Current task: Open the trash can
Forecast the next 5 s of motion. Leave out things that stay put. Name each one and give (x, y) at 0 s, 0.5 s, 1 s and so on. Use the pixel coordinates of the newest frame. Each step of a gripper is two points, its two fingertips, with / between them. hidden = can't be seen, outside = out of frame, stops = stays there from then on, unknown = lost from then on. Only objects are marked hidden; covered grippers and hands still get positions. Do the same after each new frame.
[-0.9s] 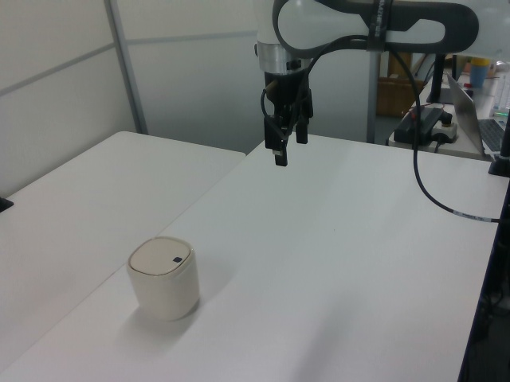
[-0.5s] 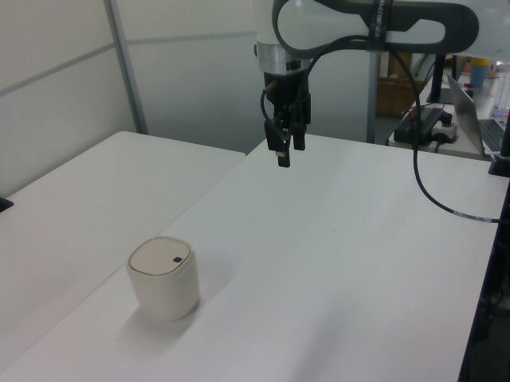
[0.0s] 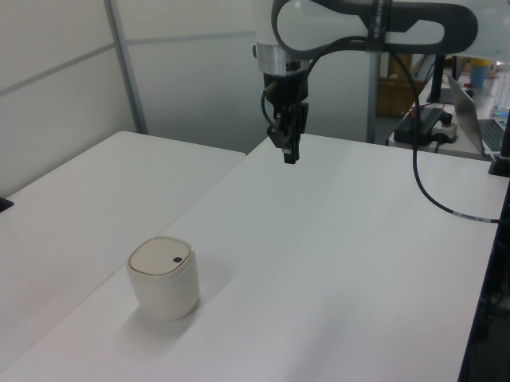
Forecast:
cream trash can lid: (159, 255) (159, 255) (159, 255) (159, 255) (159, 256) (155, 251) (137, 232) stops
gripper: (294, 159)/(290, 164) (267, 179)/(267, 179) (213, 224)/(213, 224) (183, 243)/(183, 244) (171, 260)/(170, 260) (167, 254)/(167, 254) (188, 203)/(188, 203) (246, 182)/(246, 182) (279, 165)/(277, 167) (290, 157)/(277, 171) (294, 150)/(274, 170)

